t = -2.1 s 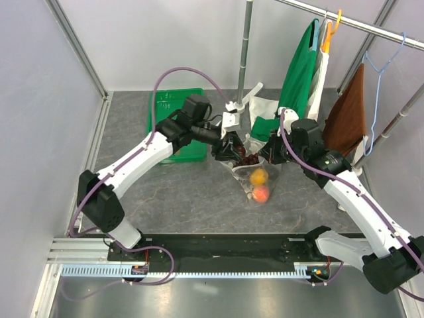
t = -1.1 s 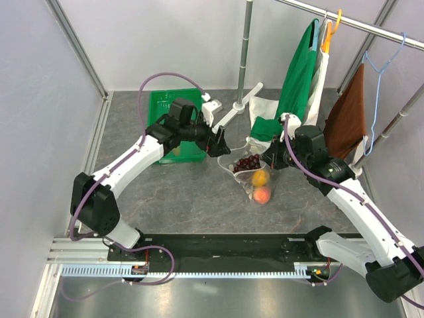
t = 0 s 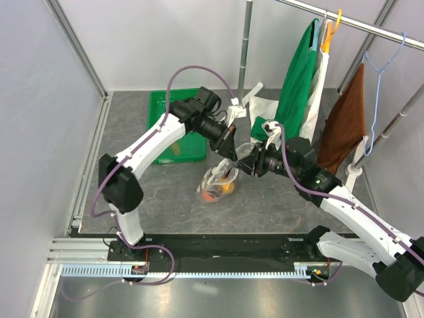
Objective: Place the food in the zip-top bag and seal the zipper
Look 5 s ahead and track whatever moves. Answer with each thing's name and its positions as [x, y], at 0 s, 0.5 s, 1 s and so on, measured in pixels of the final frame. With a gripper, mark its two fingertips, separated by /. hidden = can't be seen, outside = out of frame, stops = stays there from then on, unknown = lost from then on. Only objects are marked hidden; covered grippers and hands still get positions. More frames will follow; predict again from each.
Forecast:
clear zip-top bag with white dots: [222, 178] [219, 172] [230, 187] [232, 191] [230, 191] [224, 191] [219, 195] [219, 202] [220, 204] [221, 202] [227, 200]
bunch of dark red grapes: [219, 182] [219, 183] [232, 187] [235, 190] [236, 193] [233, 195] [227, 195] [227, 205] [229, 206] [230, 205] [235, 204]
orange fruit: [226, 187] [225, 187] [233, 203] [235, 206] [233, 206] [227, 209] [218, 207] [212, 213] [211, 212] [213, 213] [220, 212]
red-pink peach: [210, 193] [212, 199] [215, 206] [217, 208] [216, 209] [209, 211] [201, 202] [197, 205] [196, 204] [197, 206] [205, 204]
left gripper: [234, 160]/[237, 159] [217, 155]/[221, 153] [228, 178]/[230, 177] [232, 189]/[235, 186] [233, 193]/[237, 189] [221, 183]/[224, 181] [206, 184]/[208, 182] [209, 191]/[211, 188] [209, 192]/[212, 189] [210, 191]/[214, 184] [223, 187]/[230, 176]
right gripper: [235, 165]/[237, 162] [250, 177]/[263, 158] [255, 185]/[260, 174] [254, 185]/[259, 177] [252, 184]/[259, 174] [254, 188]/[265, 167] [256, 194]/[263, 175] [251, 198]/[254, 183] [248, 194]/[249, 187] [250, 191]/[251, 188] [251, 190]/[252, 187]

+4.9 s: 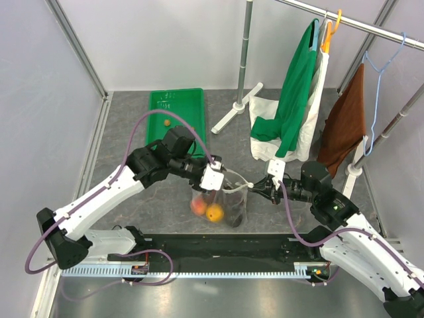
clear zip-top bag with white dots: [221, 199] [239, 203] [237, 198] [237, 203] [238, 204] [237, 203] [236, 200] stops
bunch of dark red grapes: [231, 203] [246, 205] [243, 200] [243, 202] [244, 202] [243, 201] [242, 200] [240, 199] stops
orange fruit: [215, 213] [232, 211] [230, 213] stops
red-pink peach: [199, 205] [218, 201] [218, 202] [217, 202] stops
left gripper: [213, 186]/[221, 172] [245, 189]/[249, 185] [223, 184]/[226, 175] [244, 192]/[247, 187] [253, 191]/[255, 187] [241, 185]/[243, 181] [219, 177]/[221, 174] [198, 173]/[200, 170] [190, 177]/[191, 168] [209, 184]/[211, 172] [222, 183]/[224, 175]
right gripper: [250, 189]/[251, 187] [254, 191]/[255, 188] [258, 191]/[259, 188] [260, 191]/[261, 188] [261, 190]/[262, 188] [263, 191]/[263, 188] stops

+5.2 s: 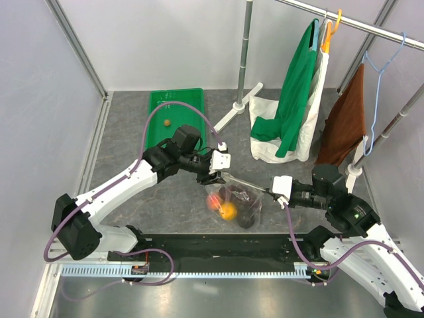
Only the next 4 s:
clear zip-top bag with white dots: [233, 199] [233, 199] [235, 189] [238, 161] [237, 158] [238, 147] [235, 176] [232, 183] [232, 183]
bunch of dark red grapes: [239, 199] [239, 199] [240, 188] [242, 158] [242, 158] [242, 148] [241, 168] [238, 173] [237, 172]
orange fruit: [228, 211] [228, 211] [228, 199] [229, 169] [230, 167] [234, 153] hidden [229, 179] [229, 179]
red-pink peach: [214, 201] [214, 201] [214, 190] [215, 160] [217, 161] [219, 150] hidden [216, 163] [216, 163]
left gripper: [223, 182]/[225, 175] [226, 180]/[228, 175] [228, 169]/[229, 166] [232, 145]/[235, 142] [233, 152]/[236, 149] [234, 139]/[237, 136] [226, 194]/[233, 193] [205, 194]/[219, 194] [172, 154]/[186, 144]
right gripper: [266, 191]/[266, 189] [266, 191]/[266, 189] [264, 185]/[269, 177] [259, 167]/[277, 147] [260, 159]/[280, 141] [259, 156]/[280, 138] [260, 159]/[282, 141] [262, 167]/[283, 148] [270, 174]/[291, 154]

